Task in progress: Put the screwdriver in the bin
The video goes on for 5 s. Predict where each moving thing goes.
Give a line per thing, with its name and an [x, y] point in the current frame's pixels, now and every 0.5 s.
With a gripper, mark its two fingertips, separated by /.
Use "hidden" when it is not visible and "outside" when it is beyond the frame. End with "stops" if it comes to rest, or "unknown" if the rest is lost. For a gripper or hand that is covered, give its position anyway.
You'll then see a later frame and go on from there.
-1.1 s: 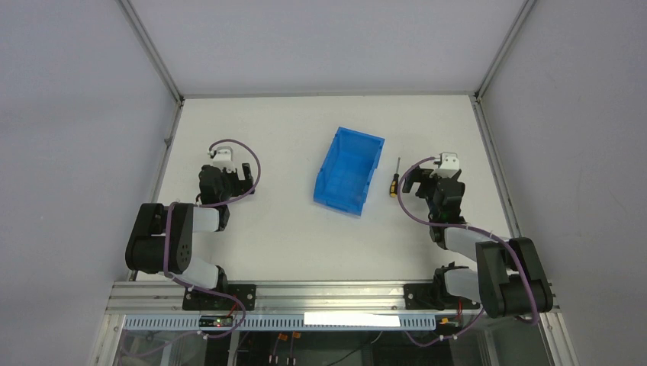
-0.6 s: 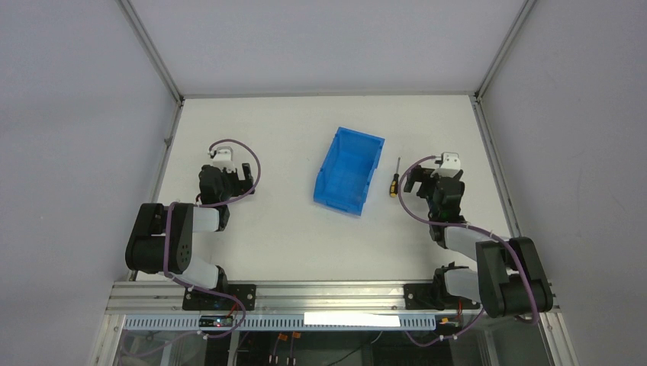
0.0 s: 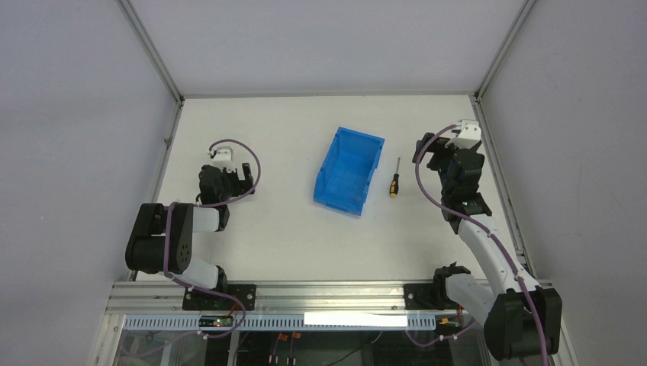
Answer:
black and yellow screwdriver: [395, 179] [395, 179] [395, 179] [395, 179] [395, 179] [395, 179] [397, 179] [401, 180] [403, 171] [413, 140] [419, 114]
right gripper: [414, 162]/[430, 168] [427, 134]/[446, 140] [432, 123]/[452, 128] [425, 126]/[444, 131] [409, 138]/[426, 143] [397, 161]/[413, 165] [392, 175]/[405, 177] [397, 181]/[405, 181] [399, 173]/[408, 173] [408, 145]/[417, 146] [414, 121]/[423, 123]

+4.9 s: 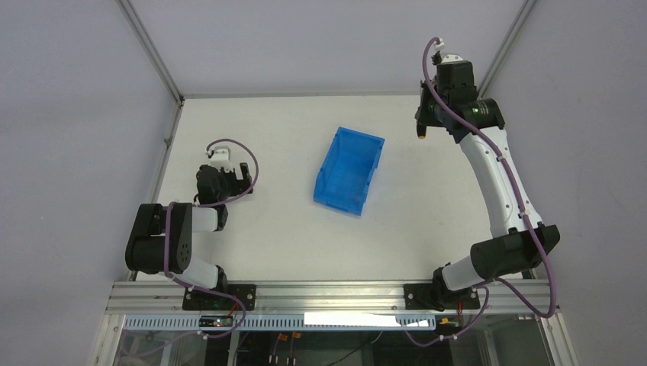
black and yellow screwdriver: [422, 113] [412, 116] [368, 124] [352, 132] [350, 152] [348, 173] [345, 177] stops
right gripper: [417, 120]/[426, 122] [408, 123]/[416, 125] [364, 130]/[372, 132] [346, 141]/[355, 143] [344, 160]/[352, 162] [342, 179]/[350, 181] [339, 182]/[347, 185] [335, 180]/[349, 185] [331, 158]/[351, 163] [327, 126]/[346, 129] [354, 119]/[372, 121]

